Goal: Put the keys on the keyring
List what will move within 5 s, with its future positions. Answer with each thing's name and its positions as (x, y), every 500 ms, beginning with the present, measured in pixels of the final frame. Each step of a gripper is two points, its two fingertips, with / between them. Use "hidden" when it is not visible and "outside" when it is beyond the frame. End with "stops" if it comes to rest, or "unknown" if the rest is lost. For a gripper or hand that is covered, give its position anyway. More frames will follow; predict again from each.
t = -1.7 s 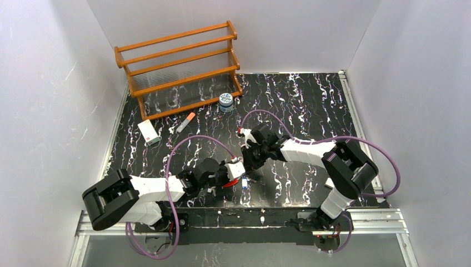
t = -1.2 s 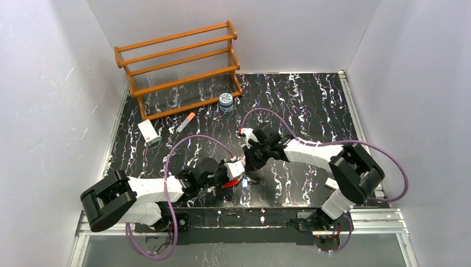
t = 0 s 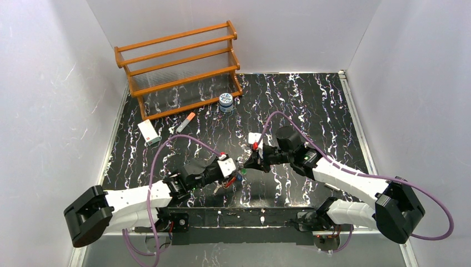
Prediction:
large metal keyring with red grip: (230, 179) (232, 179) (234, 180) (234, 180) (235, 181) (235, 181) (235, 181) (238, 180) stops
robot's right gripper: (244, 166)/(244, 166) (243, 166)/(243, 166) (243, 165)/(243, 165) (243, 165)/(243, 165) (244, 170)/(245, 156) (243, 170)/(243, 162) (242, 166)/(242, 166) (242, 167)/(242, 167) (241, 165)/(241, 165) (241, 165)/(241, 165) (240, 170)/(241, 161)

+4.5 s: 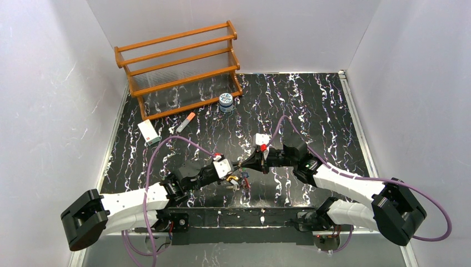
key with green tag: hidden hidden hidden hidden (289, 149) (289, 149) (289, 149) (291, 148) (291, 144) (277, 133) (269, 137)
robot's right gripper: (241, 165)/(241, 165) (240, 172)/(241, 160) (238, 155)/(246, 137) (250, 132)/(268, 128) (275, 141)/(292, 144) (285, 143)/(293, 146) (284, 143)/(288, 145) (287, 144)/(287, 144) (291, 137)/(291, 137) (280, 129)/(280, 129) (270, 133)/(270, 133)

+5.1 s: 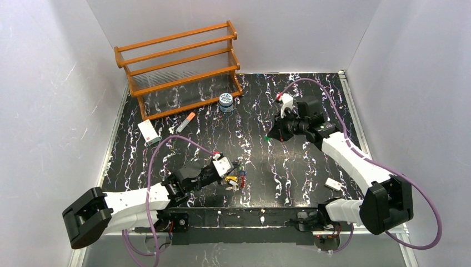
key with green tag: (268, 138) (259, 149) (249, 159) (245, 167) (245, 167) stops
robot's right gripper: (267, 135)/(267, 135) (251, 152)/(251, 152) (248, 157)/(248, 157) (244, 163)/(244, 163) (243, 163)/(243, 163) (242, 161)/(242, 161) (244, 160)/(244, 160) (243, 162)/(249, 152) (244, 158)/(255, 140) (244, 160)/(254, 140) (243, 169)/(246, 149)

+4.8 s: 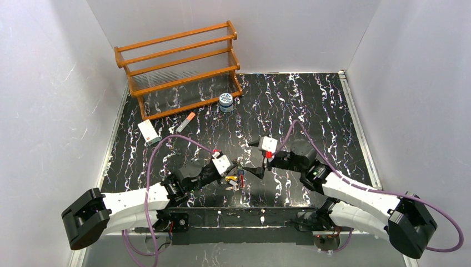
large metal keyring with red grip: (239, 177) (239, 177) (239, 178) (239, 178) (240, 177) (241, 177) (243, 178) (245, 186) (240, 188) stops
key with blue tag: (241, 173) (241, 173) (242, 173) (242, 174) (243, 173) (246, 172) (248, 172) (250, 173) (250, 182) (249, 186) (247, 183)
key with green tag: (240, 168) (241, 168) (241, 170) (241, 170) (242, 170) hidden hidden hidden (248, 181) (247, 179) (245, 177)
key with green tag: (241, 167) (241, 167) (241, 169) (242, 170) (243, 170) hidden hidden (261, 178) (254, 179) (249, 178) (247, 175)
robot's left gripper: (238, 163)/(238, 163) (238, 164)/(238, 164) (239, 165)/(239, 165) (239, 165)/(239, 165) (238, 163)/(239, 166) (238, 161)/(240, 166) (241, 163)/(243, 167) (245, 165)/(246, 169) (248, 168)/(250, 173) (249, 173)/(249, 173) (245, 170)/(245, 170)
robot's right gripper: (242, 167)/(248, 145) (243, 169)/(244, 154) (241, 168)/(241, 159) (239, 166)/(239, 163) (240, 164)/(240, 164) (242, 161)/(242, 161) (248, 160)/(248, 160) (260, 175)/(260, 175) (251, 174)/(251, 174) (250, 174)/(250, 174) (251, 173)/(251, 156)

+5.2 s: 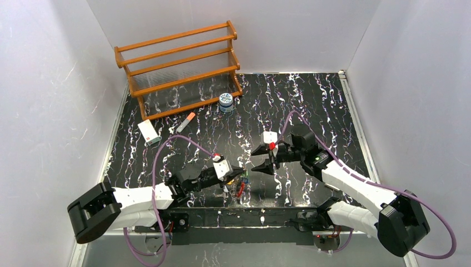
large metal keyring with red grip: (238, 186) (239, 185) (240, 184) (240, 184) (241, 184) (241, 184) (241, 184) (241, 185) (241, 185) (243, 188) (245, 193)
robot's right gripper: (251, 170)/(251, 155) (249, 171)/(248, 164) (248, 170)/(248, 170) (248, 171)/(248, 171) (249, 173)/(248, 167) (248, 170)/(247, 161) (246, 171)/(244, 164) (245, 169)/(245, 168) (246, 169)/(246, 169) (250, 169)/(250, 169) (252, 173)/(252, 173)

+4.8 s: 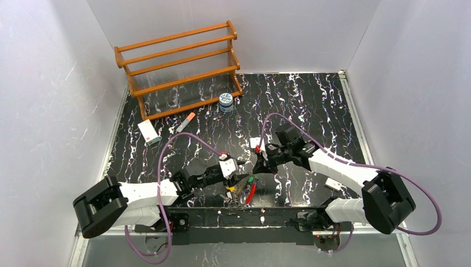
large metal keyring with red grip: (245, 193) (244, 194) (243, 193) (242, 190) (241, 187) (241, 182) (241, 181) (242, 181) (243, 182) (244, 182) (246, 187)
key with blue tag: (255, 181) (250, 185) (247, 185) (244, 182) (241, 179) (241, 177) (242, 176) (243, 176) (244, 176) (246, 176) (251, 177)
key with green tag: (251, 180) (249, 181) (248, 180) (245, 177) (243, 175) (242, 172) (241, 172) (241, 172) (243, 172) (245, 172) hidden
key with green tag: (251, 179) (249, 180) (248, 179) (246, 177) (244, 174) (243, 171) (242, 171) (242, 171) (244, 171) (246, 171) hidden
robot's left gripper: (246, 164)/(249, 173) (250, 169)/(251, 174) (249, 173)/(249, 173) (247, 170)/(247, 170) (239, 168)/(239, 168) (239, 166)/(239, 166) (240, 166)/(240, 166) (240, 167)/(240, 167) (239, 166)/(239, 166) (237, 161)/(241, 168) (241, 161)/(246, 171)
robot's right gripper: (252, 172)/(252, 172) (250, 174)/(250, 174) (250, 174)/(250, 174) (247, 174)/(247, 161) (249, 169)/(250, 156) (246, 167)/(245, 159) (244, 167)/(243, 160) (241, 168)/(241, 163) (241, 166)/(241, 166) (244, 166)/(244, 166) (251, 167)/(251, 167)

